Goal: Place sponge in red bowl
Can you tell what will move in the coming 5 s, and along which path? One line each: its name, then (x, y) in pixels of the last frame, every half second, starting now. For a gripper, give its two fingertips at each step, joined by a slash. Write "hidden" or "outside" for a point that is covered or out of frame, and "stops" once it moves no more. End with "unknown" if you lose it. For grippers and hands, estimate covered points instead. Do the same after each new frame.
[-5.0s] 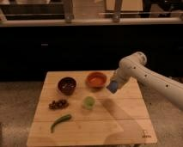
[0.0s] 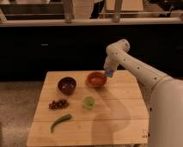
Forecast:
blue sponge: (109, 73) (108, 73) (108, 73) (107, 72) (107, 72) (106, 72) (105, 72) (104, 73) (102, 74) (100, 75) (98, 77)
robot's right gripper: (109, 69)/(108, 69) (108, 69)/(107, 69) (107, 69)/(106, 68) (107, 68)/(106, 68) (106, 68)/(105, 68) (105, 69)/(104, 69) (104, 69)/(103, 69) (104, 70)/(103, 70) (101, 71)/(100, 71) (100, 72)/(99, 72) (100, 75)/(95, 74)

